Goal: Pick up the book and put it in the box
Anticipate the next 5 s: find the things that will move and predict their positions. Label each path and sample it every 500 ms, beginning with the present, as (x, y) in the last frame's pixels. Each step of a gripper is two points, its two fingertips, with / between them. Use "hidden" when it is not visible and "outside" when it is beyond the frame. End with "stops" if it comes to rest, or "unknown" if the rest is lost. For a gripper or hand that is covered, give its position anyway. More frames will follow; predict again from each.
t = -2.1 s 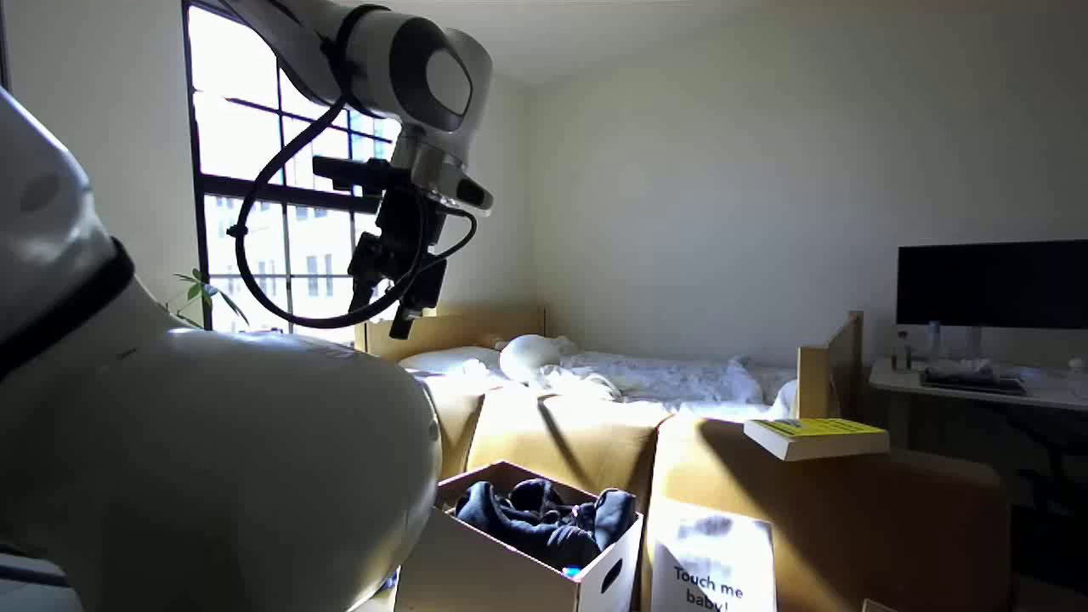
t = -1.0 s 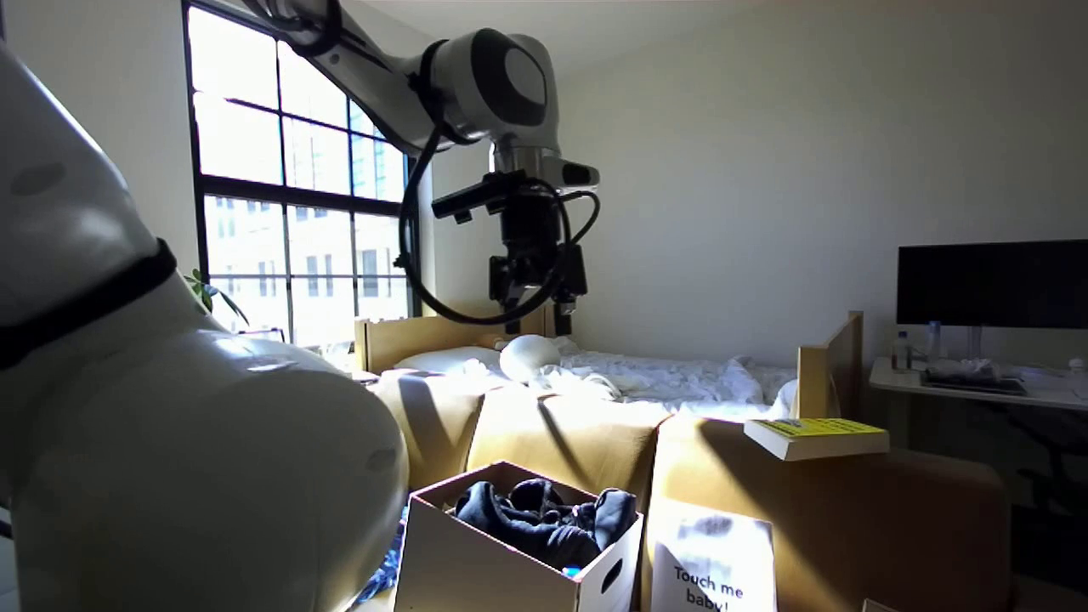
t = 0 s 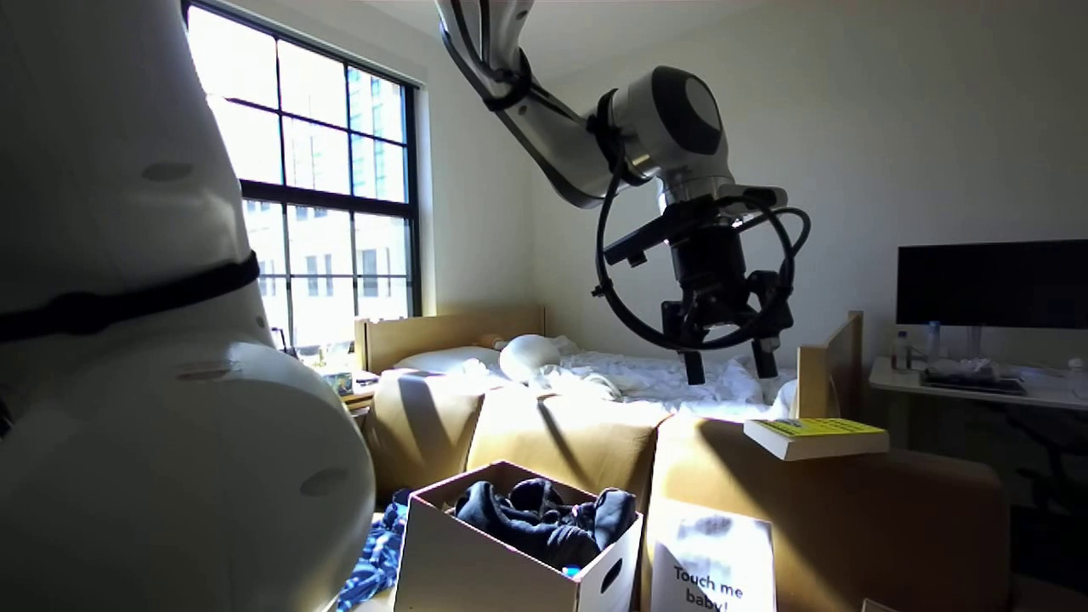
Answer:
gripper: (767, 378)/(702, 385) (822, 444)/(770, 451) (934, 507)/(879, 537) (937, 512)/(882, 543) (984, 599)/outside outside outside outside outside outside outside

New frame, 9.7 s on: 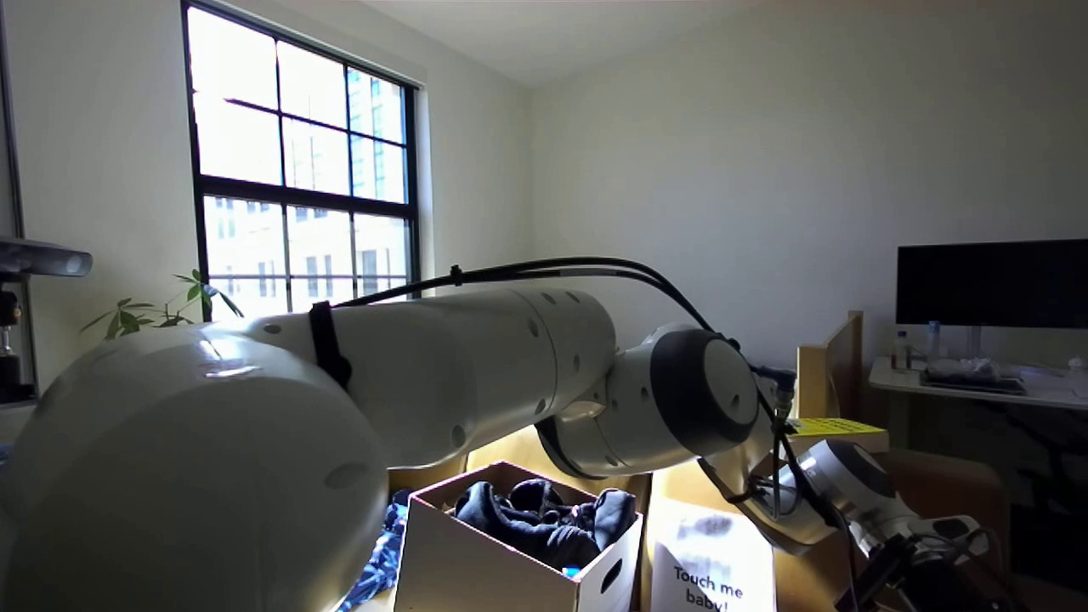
gripper: outside outside outside outside outside outside (1072, 586)/(986, 610) outside outside outside outside

